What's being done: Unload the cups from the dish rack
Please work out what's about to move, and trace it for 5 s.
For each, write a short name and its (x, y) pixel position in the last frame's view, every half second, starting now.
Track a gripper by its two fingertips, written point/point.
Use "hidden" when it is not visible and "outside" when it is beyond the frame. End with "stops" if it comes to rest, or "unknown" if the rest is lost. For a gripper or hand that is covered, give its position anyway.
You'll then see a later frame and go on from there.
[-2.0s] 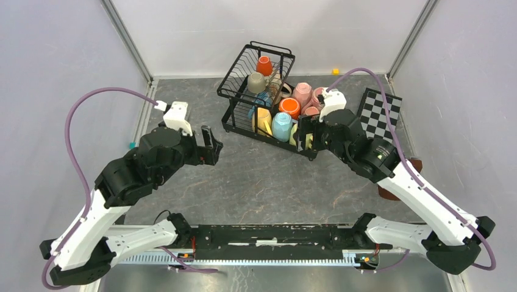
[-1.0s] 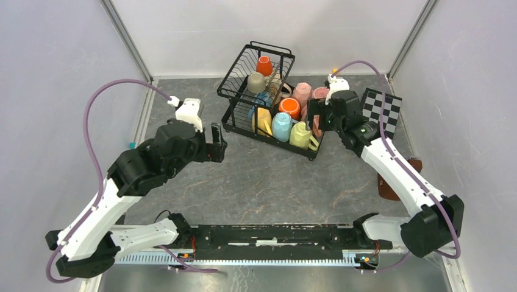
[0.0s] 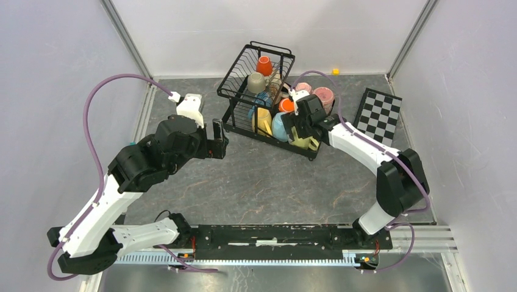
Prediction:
yellow-green mug: (302, 136) (302, 136) (303, 135) (305, 135) (297, 133) (282, 131) (267, 129) (262, 131) (260, 134) (262, 136) (259, 139)
robot's left gripper: (199, 137)/(227, 140) (200, 137)/(227, 140) (206, 135)/(233, 138) (222, 139)/(246, 141) (236, 142)/(255, 142) (244, 139)/(257, 136) (253, 134)/(257, 128) (256, 133)/(256, 129) (257, 135)/(257, 132) (259, 137)/(260, 136) (259, 136)/(259, 136)
robot's right gripper: (290, 135)/(311, 127) (291, 137)/(310, 129) (293, 135)/(311, 128) (296, 130)/(315, 124) (297, 127)/(317, 122) (278, 125)/(294, 120) (269, 124)/(279, 121) (266, 125)/(272, 123) (265, 126)/(269, 127) (266, 128)/(270, 131) (267, 129)/(271, 131)

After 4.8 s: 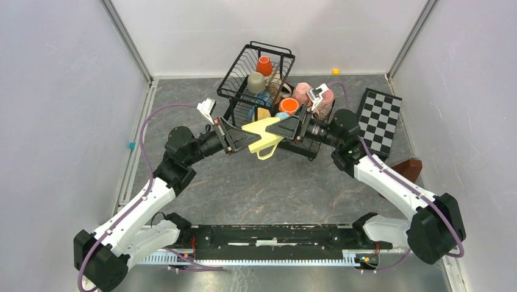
yellow-green mug: (263, 136) (253, 144) (215, 149) (196, 152) (176, 155) (168, 156) (169, 154) stops
robot's left gripper: (259, 136)/(260, 135) (251, 138)/(251, 137) (215, 144)/(217, 143) (192, 151)/(194, 150) (175, 147)/(177, 146) (174, 147)/(176, 146) (176, 146)/(177, 145) (172, 146)/(179, 141) (163, 138)/(183, 125) (183, 143)/(205, 135) (215, 160)/(236, 162)
robot's right gripper: (267, 129)/(270, 132) (268, 132)/(274, 132) (275, 135)/(287, 131) (288, 133)/(306, 127) (291, 138)/(310, 132) (291, 139)/(310, 132) (291, 139)/(310, 132) (291, 140)/(310, 132) (290, 140)/(309, 133) (298, 131)/(320, 125) (306, 132)/(328, 126)

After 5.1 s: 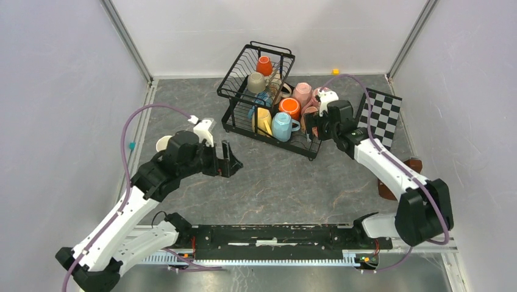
salmon mug with flower print: (310, 119) (309, 120) (309, 121) (310, 122) (313, 124) (314, 127) (300, 131) (286, 135) (274, 138) stops
robot's left gripper: (222, 161)/(242, 165) (240, 164)/(260, 169) (240, 163)/(260, 167) (238, 162)/(259, 164) (240, 161)/(260, 161) (244, 157)/(263, 157) (248, 146)/(262, 141) (257, 142)/(264, 134) (263, 134)/(263, 127) (269, 135)/(268, 131) (272, 135)/(272, 135)
robot's right gripper: (307, 132)/(328, 126) (308, 131)/(325, 125) (312, 131)/(318, 128) (316, 130)/(319, 129) (321, 128)/(324, 127) (316, 137)/(319, 136) (296, 152)/(298, 151) (280, 148)/(281, 147) (275, 151)/(276, 150) stops

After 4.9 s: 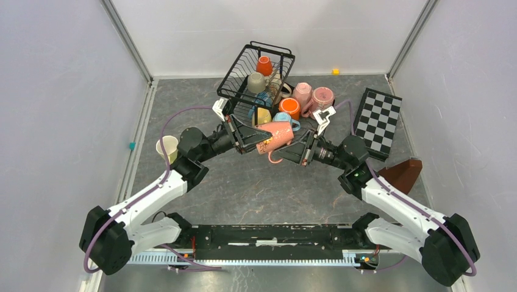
salmon mug with flower print: (274, 139) (266, 141) (228, 147) (206, 150) (193, 152) stops
robot's left gripper: (272, 135)/(272, 134) (265, 137)/(266, 136) (233, 144)/(234, 143) (209, 147)/(211, 147) (202, 146)/(203, 145) (203, 149)/(205, 148) (204, 149)/(206, 148) (193, 148)/(212, 141) (192, 142)/(213, 134) (215, 150)/(233, 149) (224, 154)/(241, 155)
robot's right gripper: (274, 152)/(274, 152) (279, 151)/(289, 141) (288, 146)/(306, 137) (294, 144)/(313, 136) (294, 145)/(314, 137) (294, 146)/(313, 137) (292, 148)/(311, 138) (291, 149)/(310, 139) (291, 149)/(310, 140) (294, 144)/(315, 136) (303, 127)/(324, 124)

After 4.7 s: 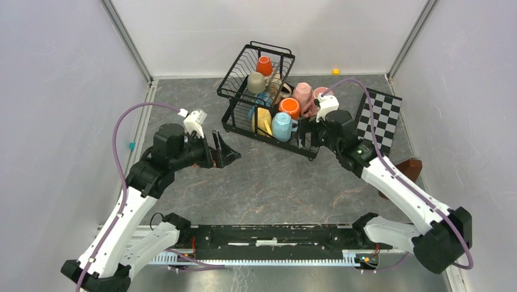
robot's right gripper: (296, 134)/(318, 128) (303, 128)/(324, 126) (294, 120)/(313, 119) (293, 117)/(311, 119) (287, 111)/(305, 113) (280, 115)/(298, 116) (277, 114)/(295, 114) (274, 117)/(293, 117) (279, 117)/(298, 118) (282, 121)/(303, 120) (283, 126)/(304, 124)

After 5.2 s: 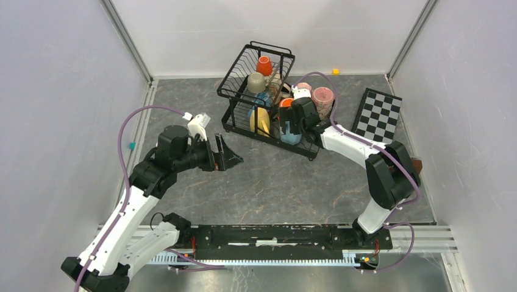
light blue mug: (291, 131) (291, 131) (292, 132) (296, 131) (301, 130) (293, 131) (281, 133) (275, 136) (275, 138) (276, 139) (264, 139)
robot's left gripper: (225, 159)/(242, 159) (225, 159)/(242, 159) (226, 159)/(243, 159) (227, 160)/(244, 159) (236, 158)/(249, 155) (248, 153)/(258, 149) (259, 147)/(265, 143) (266, 144)/(269, 142) (272, 142)/(273, 141) (274, 141)/(275, 141) (263, 138)/(263, 137)
robot's right gripper: (284, 126)/(305, 123) (284, 126)/(304, 123) (284, 129)/(303, 126) (289, 129)/(308, 126) (295, 120)/(316, 118) (290, 128)/(308, 127) (276, 130)/(287, 130) (271, 130)/(278, 132) (272, 133)/(277, 138) (275, 132)/(277, 138) (277, 131)/(282, 135)

